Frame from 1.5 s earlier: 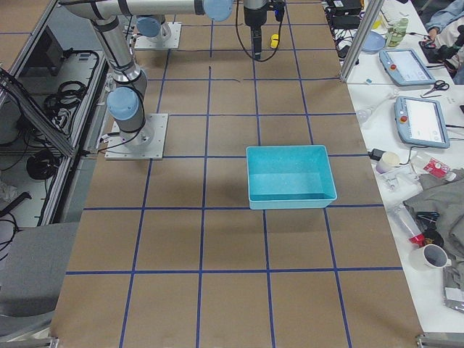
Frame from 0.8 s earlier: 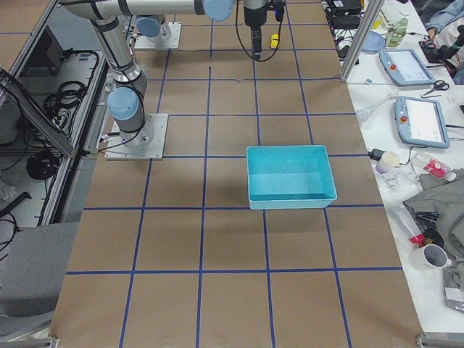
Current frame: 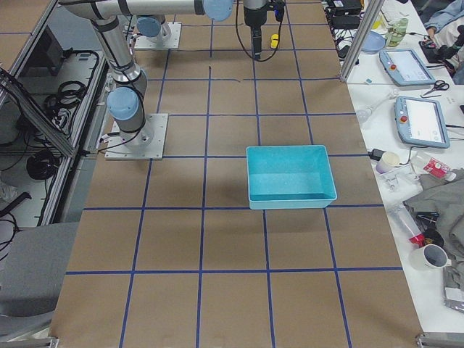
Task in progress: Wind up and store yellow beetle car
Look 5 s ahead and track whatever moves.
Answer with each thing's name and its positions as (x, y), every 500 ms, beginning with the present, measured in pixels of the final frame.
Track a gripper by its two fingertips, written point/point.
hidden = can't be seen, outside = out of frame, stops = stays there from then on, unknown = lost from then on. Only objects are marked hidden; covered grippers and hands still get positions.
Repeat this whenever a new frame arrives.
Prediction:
robot's left gripper: outside outside outside outside outside outside (255, 2)/(270, 6) (262, 20)/(278, 21) (266, 31)/(281, 32) (268, 36)/(283, 37) (269, 40)/(284, 41)

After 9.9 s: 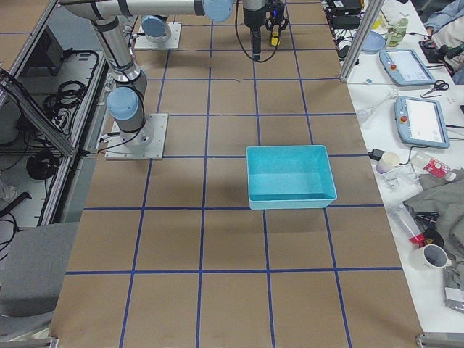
yellow beetle toy car: (275, 39) (274, 35) (274, 31) (273, 28) (273, 26) (274, 43) (276, 62) (278, 89) (281, 119) (283, 144) (283, 144)
robot's left gripper: (273, 40)/(280, 40) (273, 35)/(279, 34) (272, 31)/(278, 31) (271, 28)/(278, 28) (271, 27)/(278, 26) (270, 22)/(283, 21) (274, 10)/(287, 11) outside outside outside outside

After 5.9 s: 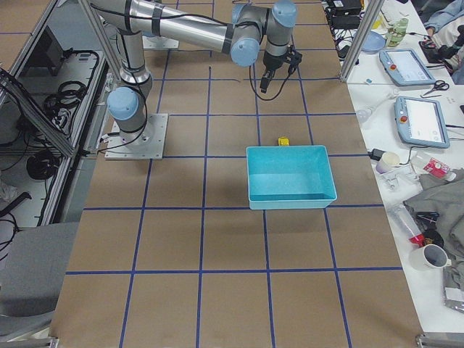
robot's right gripper: (271, 76)/(264, 90) (270, 97)/(257, 109) (272, 106)/(256, 114) (283, 116)/(265, 123) (286, 128)/(267, 132) (287, 135)/(268, 138) (291, 142)/(272, 145) (293, 144)/(274, 147) (294, 145)/(275, 148) (292, 146)/(275, 148) (289, 146)/(279, 147)

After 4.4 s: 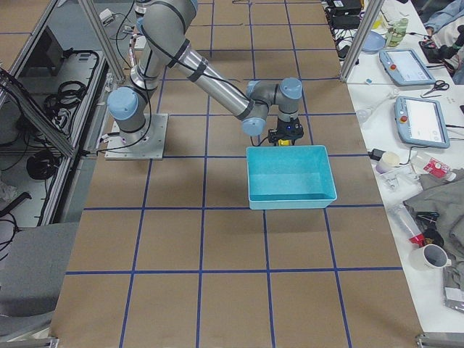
yellow beetle toy car: (284, 144) (285, 142) (286, 140) (289, 139) (291, 138) (292, 141) (290, 155) (288, 168) (287, 176) stops
robot's right gripper: (292, 146)/(275, 148) (290, 146)/(278, 148) (291, 141)/(281, 143) (292, 129)/(282, 131) (295, 123)/(287, 128) (293, 137)/(289, 145) (286, 157)/(285, 166) (286, 169)/(287, 179) (287, 172)/(288, 182) (286, 175)/(287, 186) (289, 166)/(291, 185)

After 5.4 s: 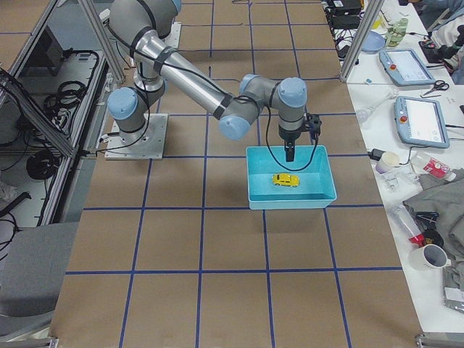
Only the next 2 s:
robot's right gripper: (289, 145)/(290, 165) (279, 98)/(276, 116) (271, 55)/(266, 70) (268, 49)/(265, 64) (264, 48)/(263, 63)

